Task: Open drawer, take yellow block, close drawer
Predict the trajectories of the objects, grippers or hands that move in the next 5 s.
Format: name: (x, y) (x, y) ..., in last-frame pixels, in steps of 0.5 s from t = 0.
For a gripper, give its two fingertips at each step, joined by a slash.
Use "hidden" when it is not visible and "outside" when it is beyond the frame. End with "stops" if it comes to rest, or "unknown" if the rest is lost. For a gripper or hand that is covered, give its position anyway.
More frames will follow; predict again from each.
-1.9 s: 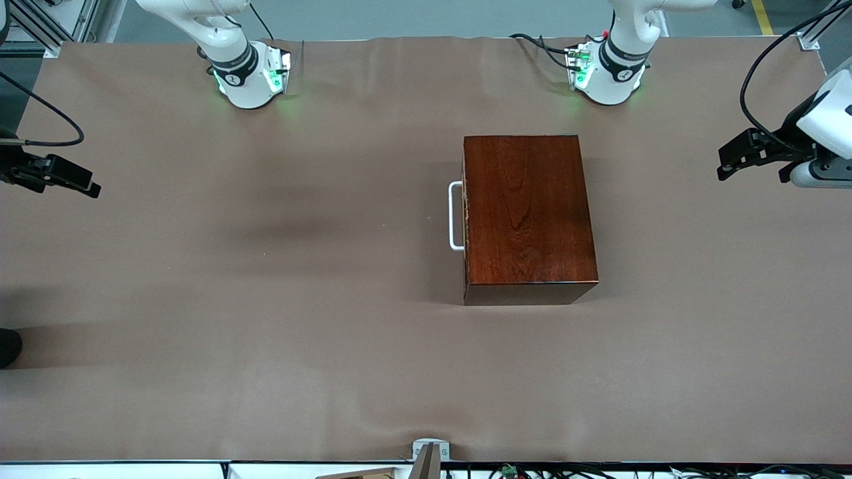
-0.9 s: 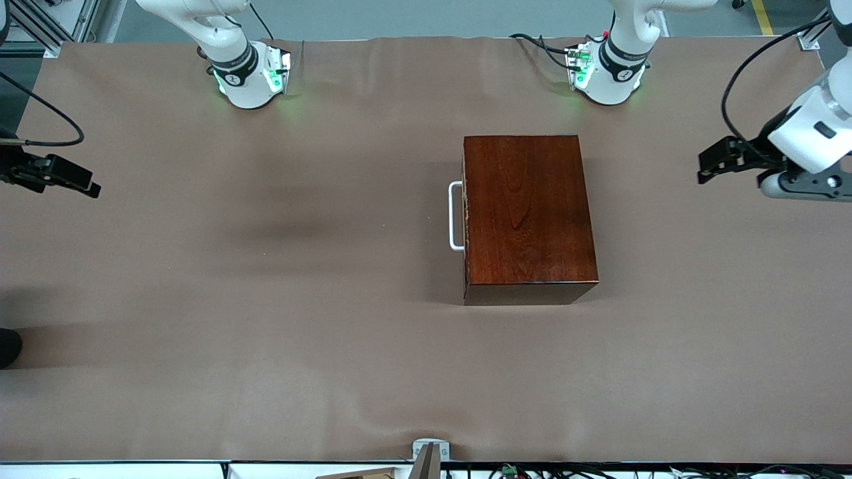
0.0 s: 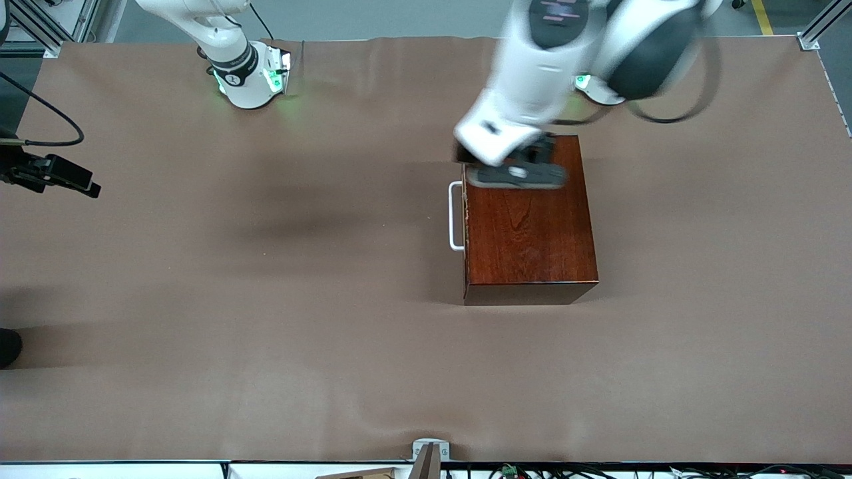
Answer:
wooden drawer with white handle: (518, 218) (518, 218) (518, 218) (518, 218) (518, 218) (518, 218) (518, 218) (517, 218) (512, 218) (503, 218) (494, 218)
robot's left gripper: (474, 169)/(523, 170) (412, 172)/(455, 166) (412, 187)/(452, 180) (414, 199)/(453, 194) (409, 209)/(447, 207) (418, 211)/(454, 210) (417, 213)/(453, 212) (418, 216)/(453, 215) (410, 221)/(446, 221) (393, 222)/(430, 221) (390, 219)/(426, 218)

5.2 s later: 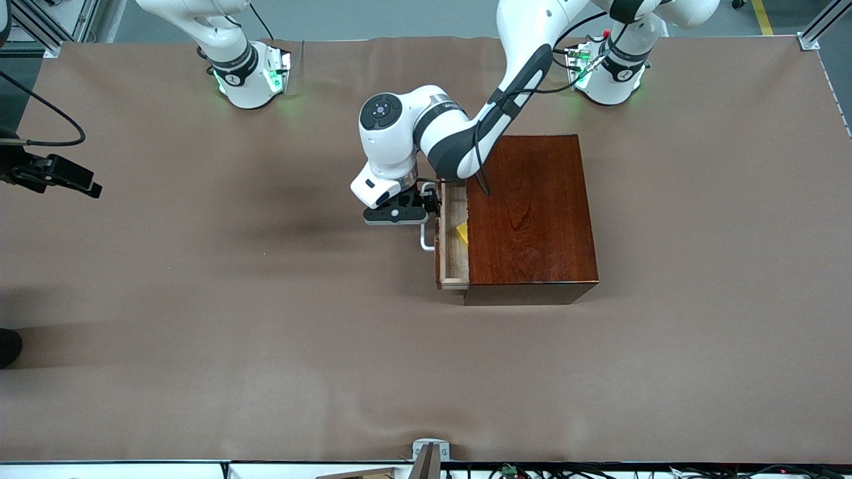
wooden drawer with white handle: (490, 218) (482, 218) (474, 218) (466, 218) (459, 218) (451, 218) stops
yellow block: (470, 233) (462, 233) (455, 233) (447, 233) (440, 233) (431, 232) stops
robot's left gripper: (387, 218)/(424, 217) (377, 216)/(414, 216) (370, 215)/(408, 215) (362, 213)/(400, 215) (355, 213)/(393, 214) (345, 210)/(384, 211) (345, 211)/(384, 212) (350, 205)/(387, 204) (354, 184)/(397, 181) (450, 172)/(501, 164) (583, 191)/(638, 185)
robot's right gripper: (47, 188)/(98, 193) (47, 188)/(98, 193) (46, 188)/(96, 193) (44, 188)/(95, 193) (43, 188)/(94, 193) (45, 185)/(95, 190) (46, 185)/(96, 190) (47, 190)/(98, 194) (82, 215)/(130, 216) (157, 235)/(202, 231) (210, 271)/(254, 265)

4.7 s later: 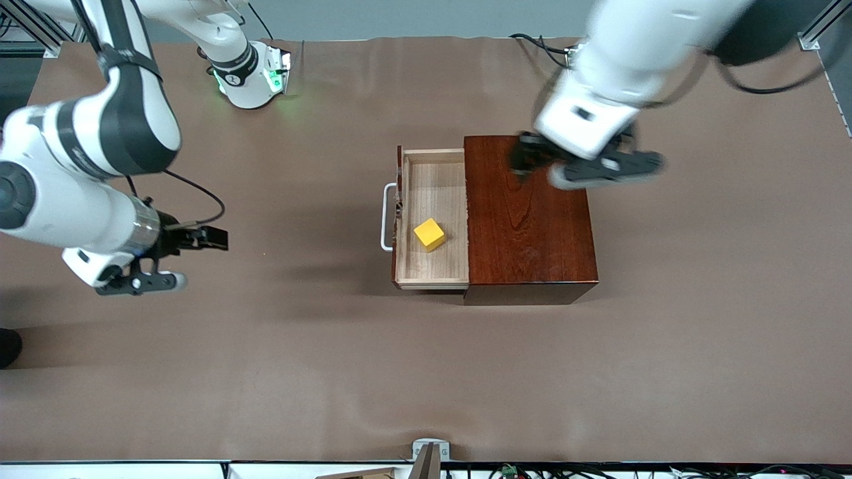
robot's left gripper: (516, 179)/(570, 173) (614, 189)/(667, 181) (676, 185)/(728, 178) (701, 190)/(756, 191) (710, 194)/(765, 195) stops
robot's right gripper: (179, 249)/(224, 244) (231, 283)/(274, 275) (253, 275)/(295, 278) (301, 250)/(338, 266) (345, 222)/(374, 250) (399, 198)/(419, 230) (414, 207)/(436, 237) (417, 218)/(440, 247) (416, 220)/(438, 248) (418, 224)/(436, 246) (422, 229)/(436, 245)

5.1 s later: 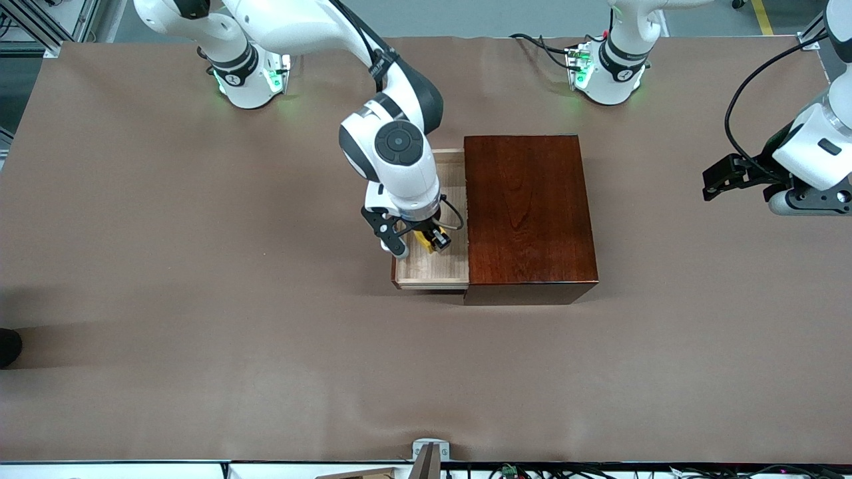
yellow block: (429, 238) (414, 249) (355, 274) (276, 308) (222, 337) (198, 332) (193, 304) stops
robot's left gripper: (707, 196)/(763, 197) (707, 196)/(763, 197) (707, 196)/(763, 197) (673, 192)/(729, 196) (561, 174)/(615, 185) (465, 138)/(511, 159) (404, 149)/(436, 179) (375, 156)/(382, 193) (382, 192)/(379, 227) (389, 202)/(387, 237) (394, 203)/(393, 238)
robot's right gripper: (422, 229)/(436, 246) (408, 239)/(424, 257) (346, 267)/(366, 282) (258, 308)/(280, 318) (209, 343)/(232, 348) (186, 336)/(209, 335) (181, 303)/(203, 299) (180, 302)/(202, 300) (182, 294)/(203, 294) (181, 301)/(202, 301) (177, 300)/(206, 302)

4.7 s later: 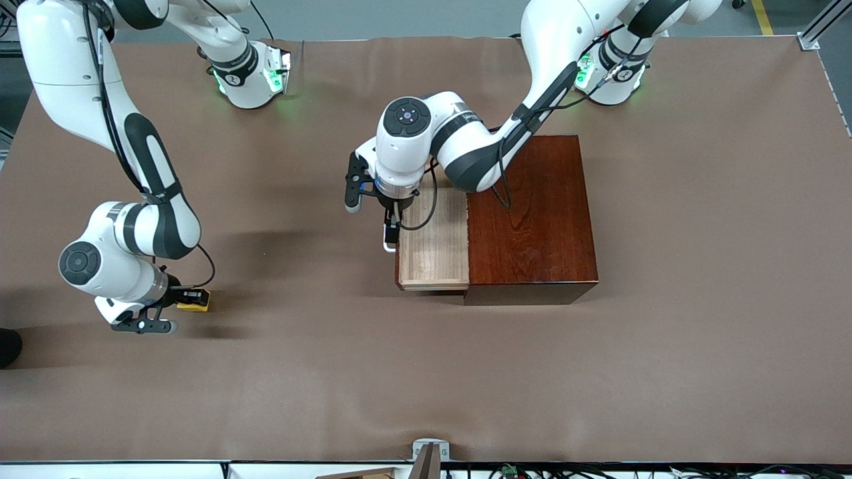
wooden drawer with white handle: (454, 218) (469, 218) (484, 218) (500, 218) (513, 218) stops
robot's left gripper: (392, 203)/(390, 238) (399, 203)/(399, 238) (420, 201)/(420, 237) (437, 200)/(437, 236) (451, 198)/(454, 234) (458, 196)/(461, 232) (454, 196)/(460, 232) (450, 194)/(477, 227) (592, 197)/(647, 221) (681, 208)/(743, 223) (701, 184)/(762, 190)
robot's right gripper: (182, 301)/(202, 302) (172, 301)/(207, 303) (164, 307)/(200, 309) (151, 292)/(189, 293) (107, 244)/(151, 244) (79, 192)/(128, 192) (49, 180)/(98, 184) (55, 179)/(104, 182) (57, 179)/(106, 182) (54, 179)/(104, 182) (42, 178)/(93, 181)

